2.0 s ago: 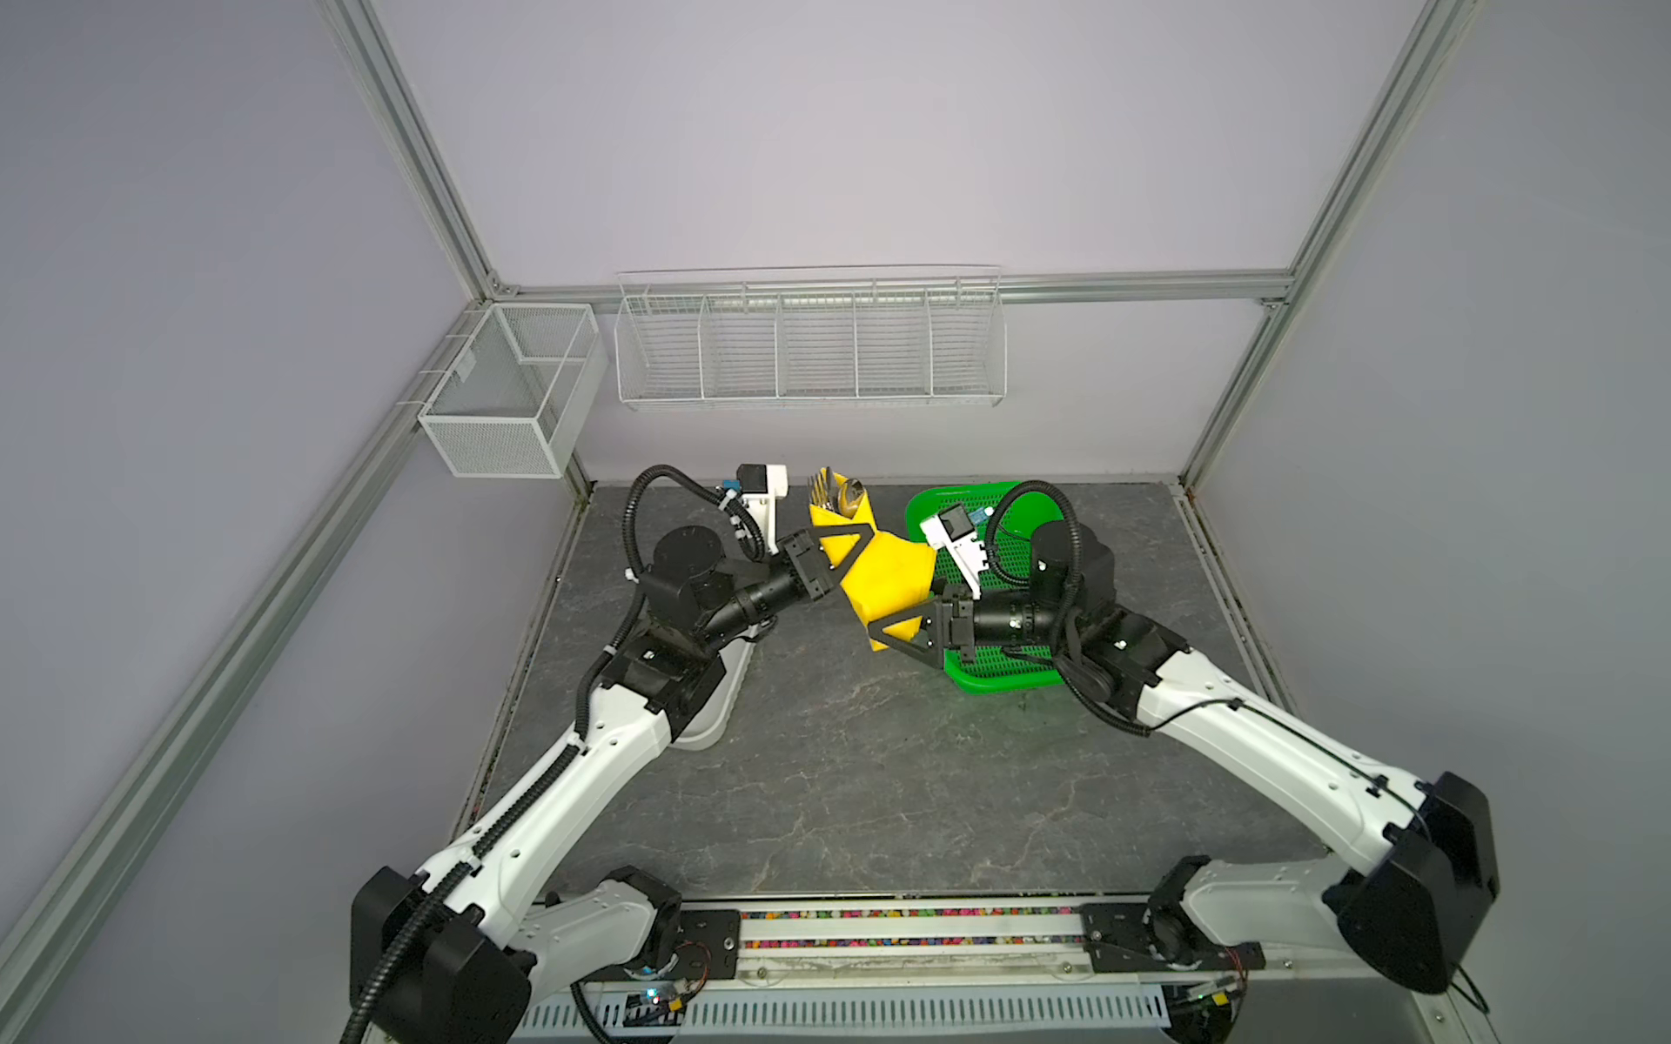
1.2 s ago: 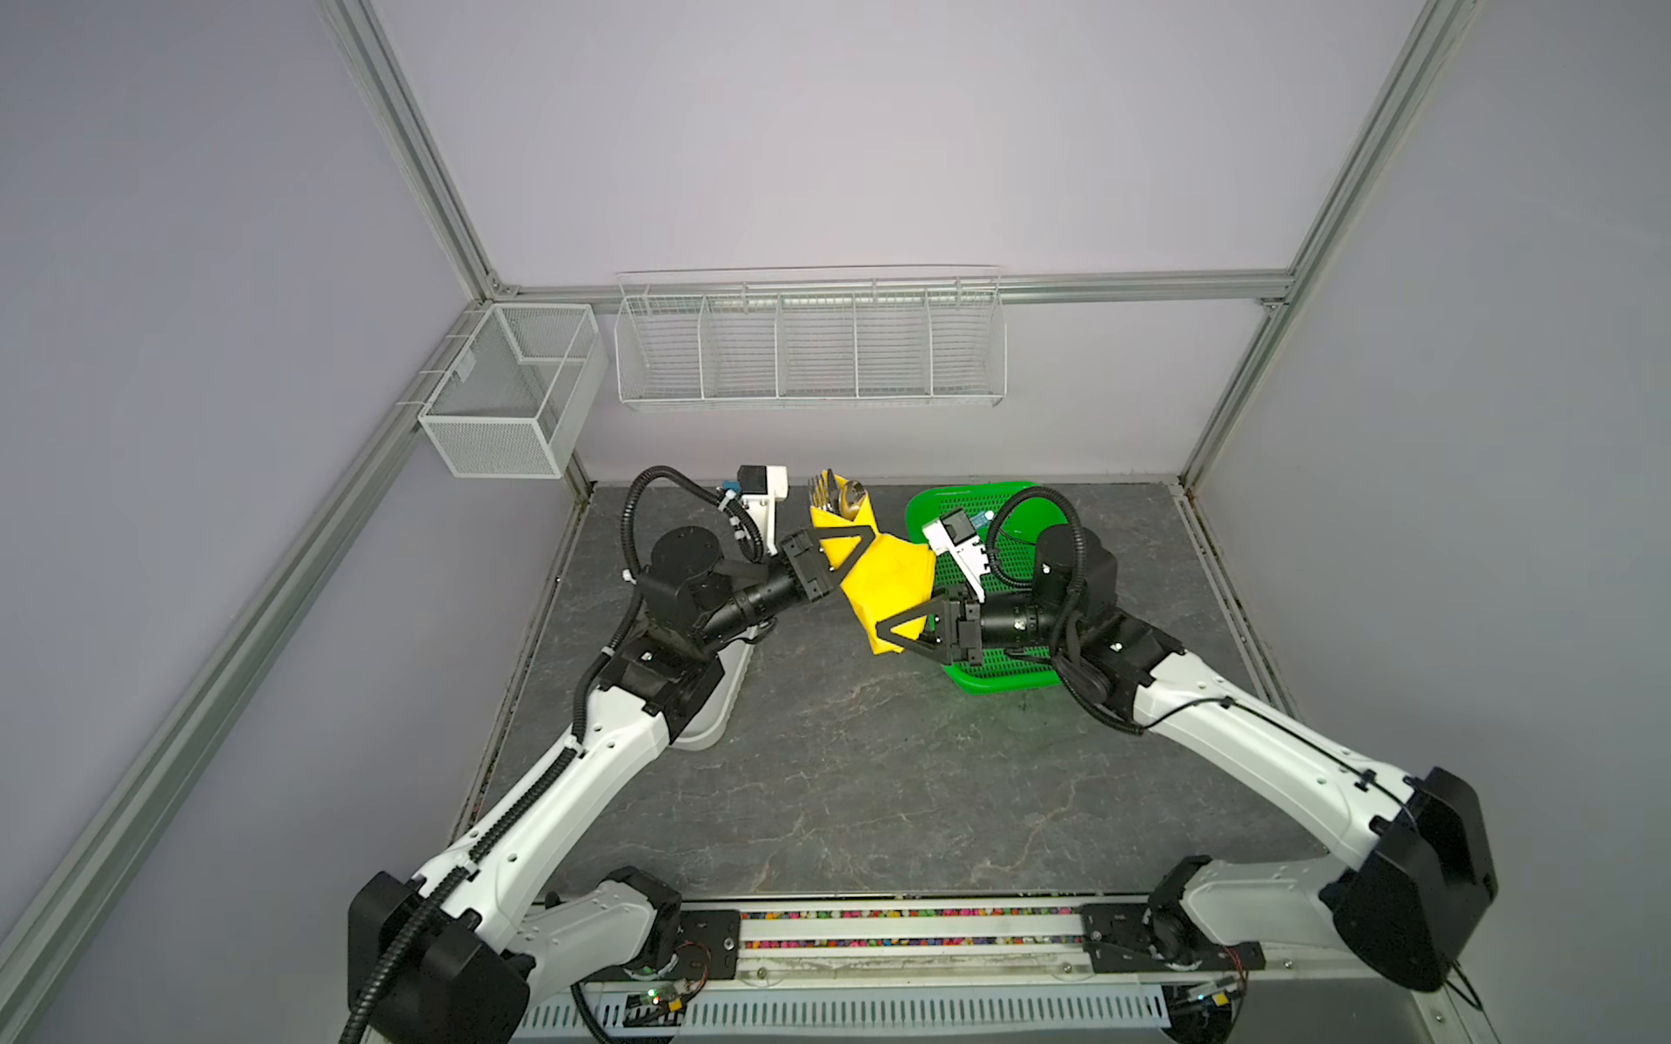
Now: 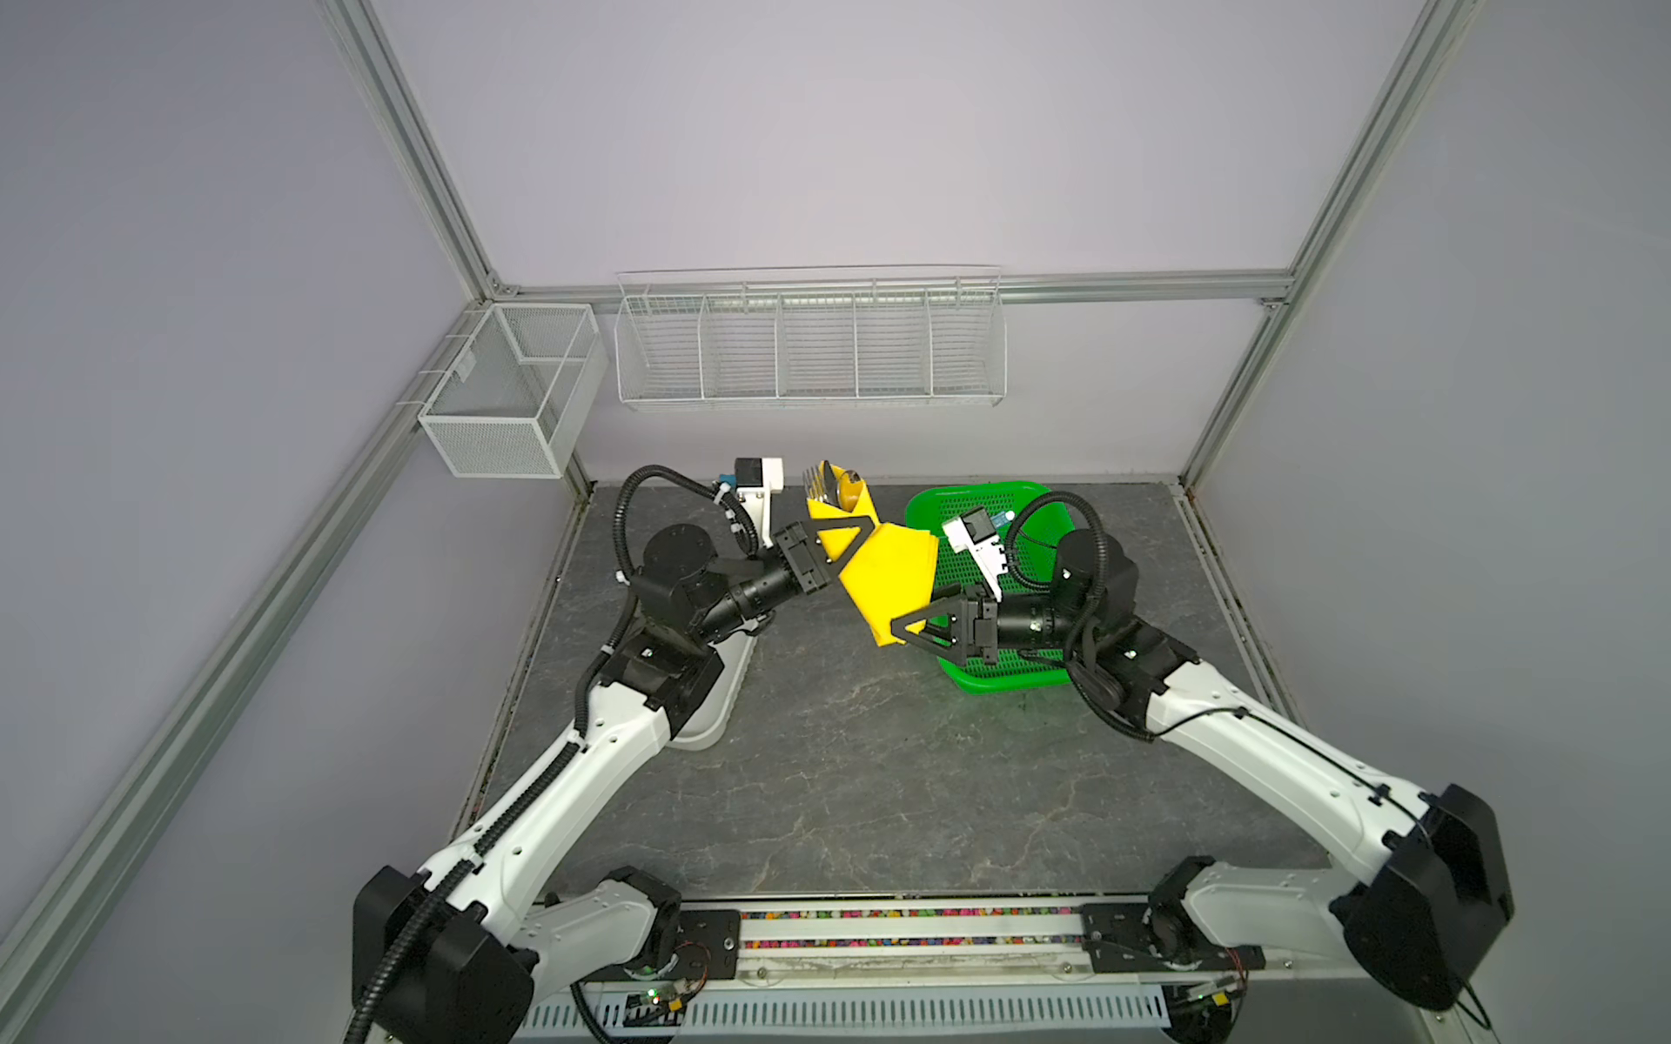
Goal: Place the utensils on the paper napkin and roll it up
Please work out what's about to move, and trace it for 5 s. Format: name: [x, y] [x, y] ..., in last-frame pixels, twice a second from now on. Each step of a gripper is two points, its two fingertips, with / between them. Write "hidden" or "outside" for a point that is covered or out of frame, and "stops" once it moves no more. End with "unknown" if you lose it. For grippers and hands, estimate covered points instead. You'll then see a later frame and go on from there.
yellow napkin roll with utensils: [872, 556] [851, 574] [853, 579] [850, 579] [847, 578] [852, 574] [854, 572] [857, 571] [862, 571] stops
left gripper: [872, 522]/[869, 530] [851, 540]/[849, 548] [855, 549]/[852, 556] [859, 551]/[856, 559] [860, 549]/[857, 557] [862, 542]/[859, 550] [864, 540]/[862, 548] [870, 541]/[868, 549] [876, 543]/[872, 554] [881, 546]/[876, 560] [885, 553]/[882, 572]
right gripper: [890, 624]/[895, 632] [935, 603]/[961, 577] [864, 612]/[892, 591] [852, 607]/[879, 586] [843, 613]/[874, 589] [841, 610]/[871, 588] [843, 606]/[867, 590] [849, 603]/[860, 598] stops

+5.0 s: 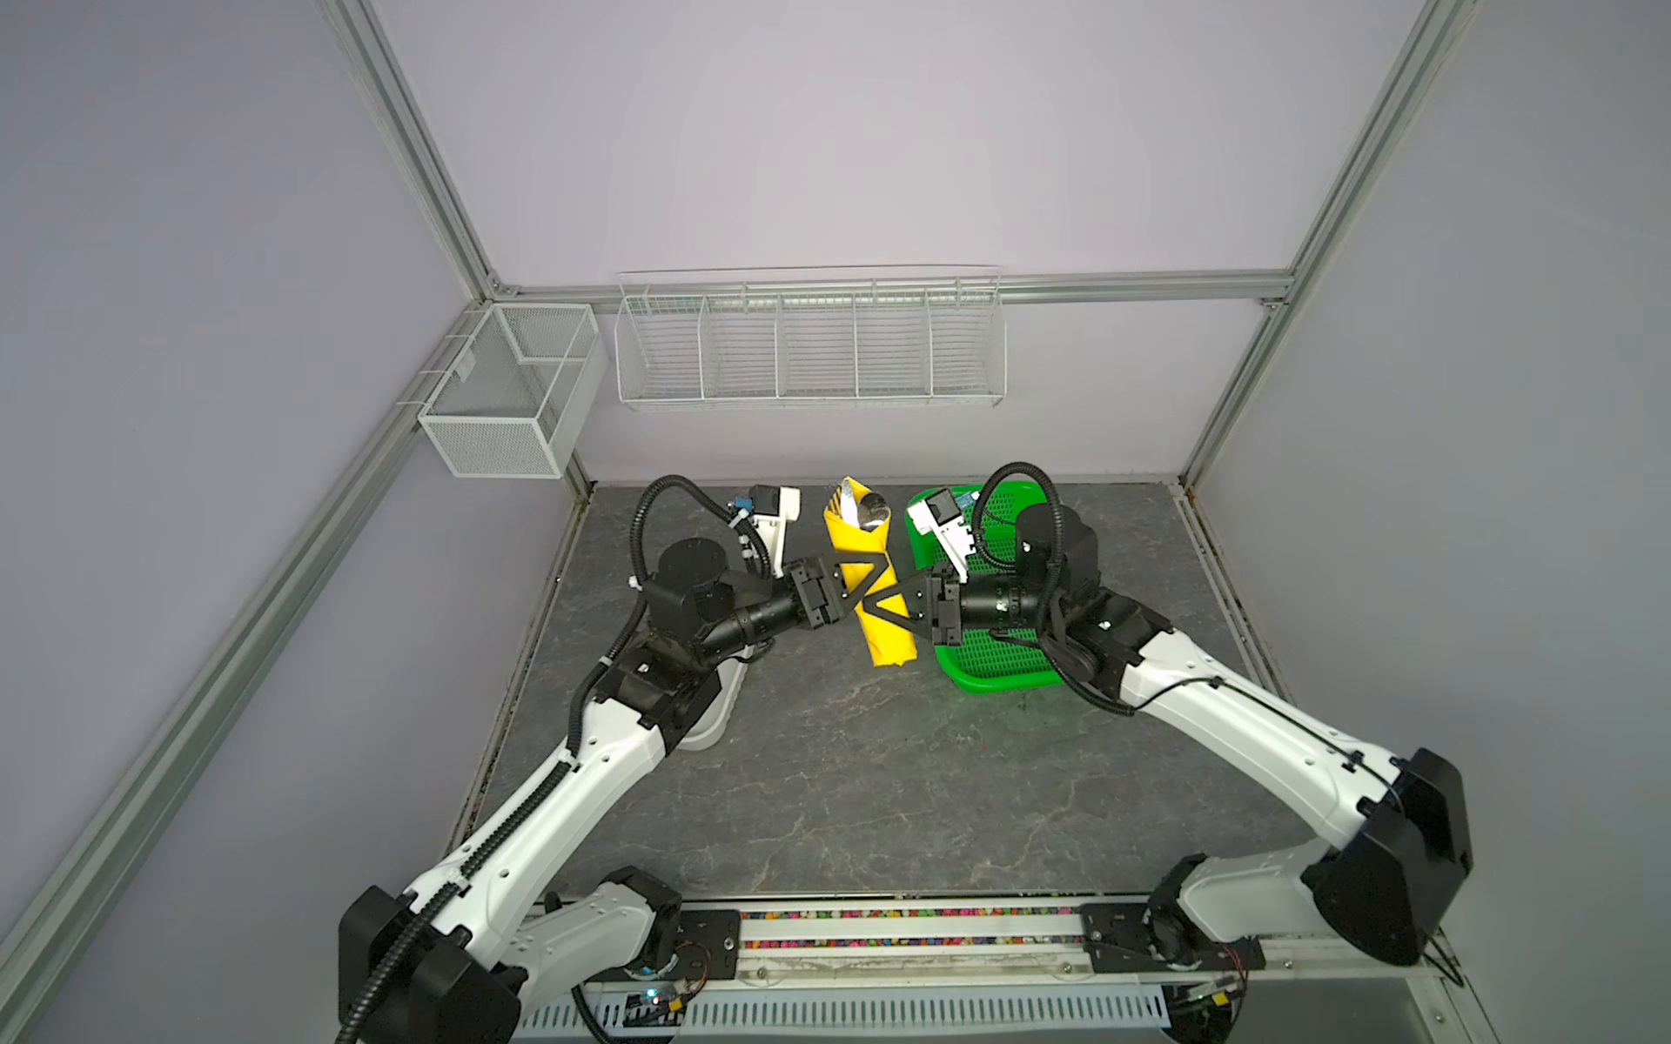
right gripper: [862, 603]/[867, 606] [859, 598]/[864, 603] [864, 598]/[869, 603] [865, 598]/[870, 603] [868, 597]/[873, 602] [872, 595]/[877, 600] [875, 592]/[880, 598] [875, 590]/[880, 595] [875, 590]/[880, 595] [875, 590]/[882, 595] [914, 586]/[926, 594]

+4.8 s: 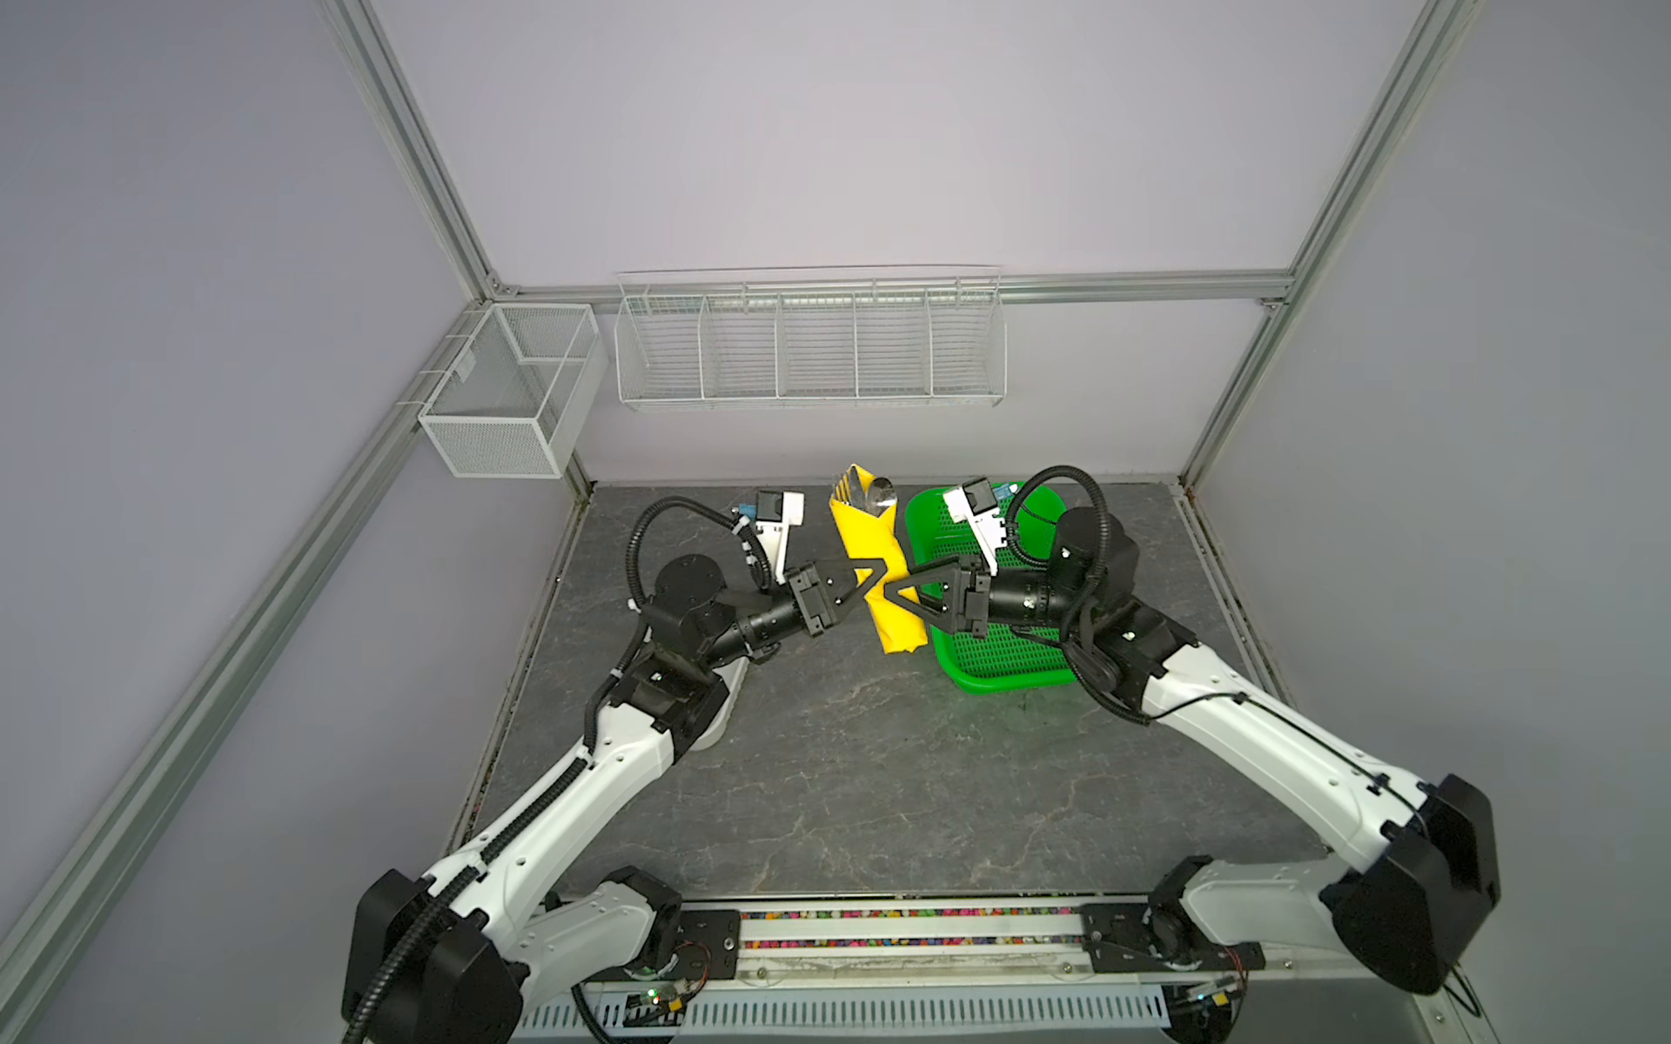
yellow napkin roll with utensils: [877, 559] [906, 563] [934, 567] [966, 568] [992, 567] [1002, 572] [1007, 582] [1014, 592] [1020, 601] stops
green plastic basket: [1013, 585] [1013, 585] [1013, 585] [1013, 585] [1013, 585] [1007, 584] [994, 582] [988, 582] stops
left gripper: [885, 561]/[882, 569] [912, 564]/[910, 572] [939, 568]/[937, 576] [971, 568]/[969, 576] [997, 567]/[995, 575] [1007, 572]/[1004, 580] [1012, 582]/[1009, 589] [1019, 591]/[1016, 597] [1023, 599]/[1020, 604] stops
right gripper: [882, 587]/[895, 595] [962, 584]/[973, 592] [1041, 581]/[1050, 589] [1085, 591]/[1091, 599] [1091, 599]/[1097, 606] [1076, 592]/[1081, 597] [1059, 591]/[1064, 596] [1051, 595]/[1056, 601] stops

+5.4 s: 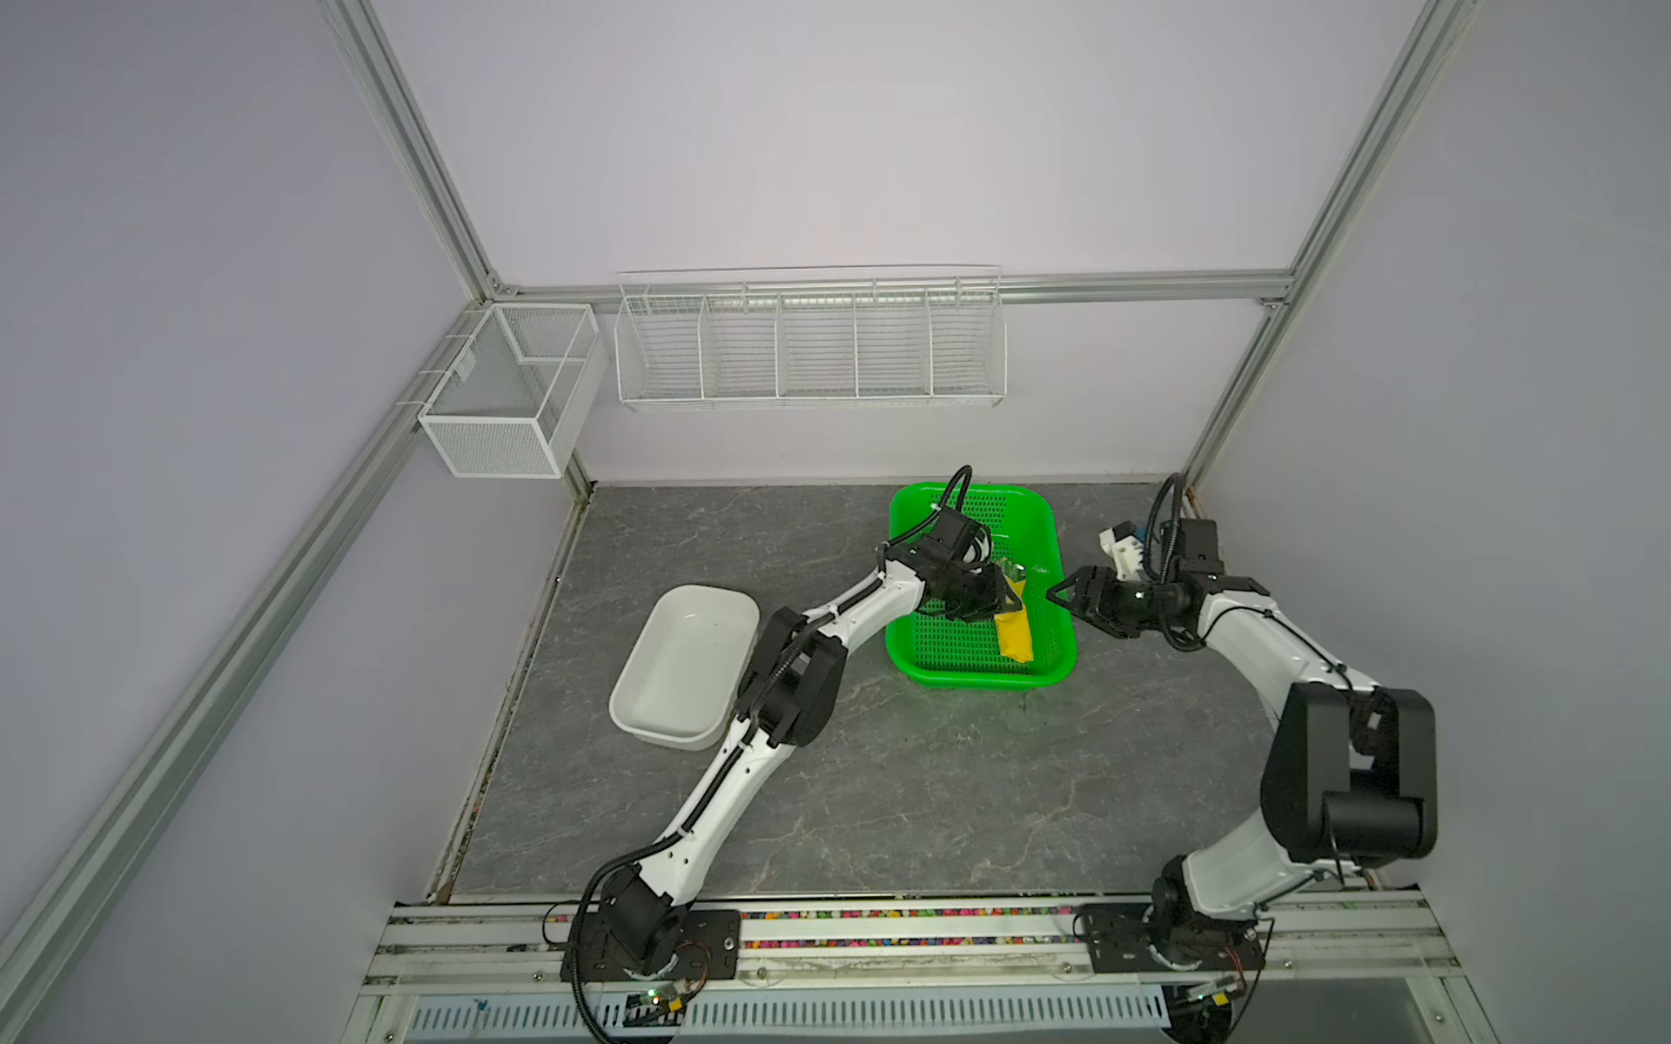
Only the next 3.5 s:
left gripper: [1021, 600]/[1016, 613] [1020, 598]/[1013, 611] [1016, 595]/[1010, 608] [961, 564]/[950, 603] [718, 619]/[726, 658] [672, 621]/[687, 656] [687, 607]/[700, 649] [687, 603]/[700, 647]
right gripper: [1047, 592]/[1052, 598] [1056, 589]/[1063, 595] [1068, 585]/[1076, 592] [1154, 642]/[1170, 606] [1125, 694]/[1136, 658] [1091, 673]/[1099, 638] [1089, 661]/[1100, 622] [1091, 655]/[1102, 616]

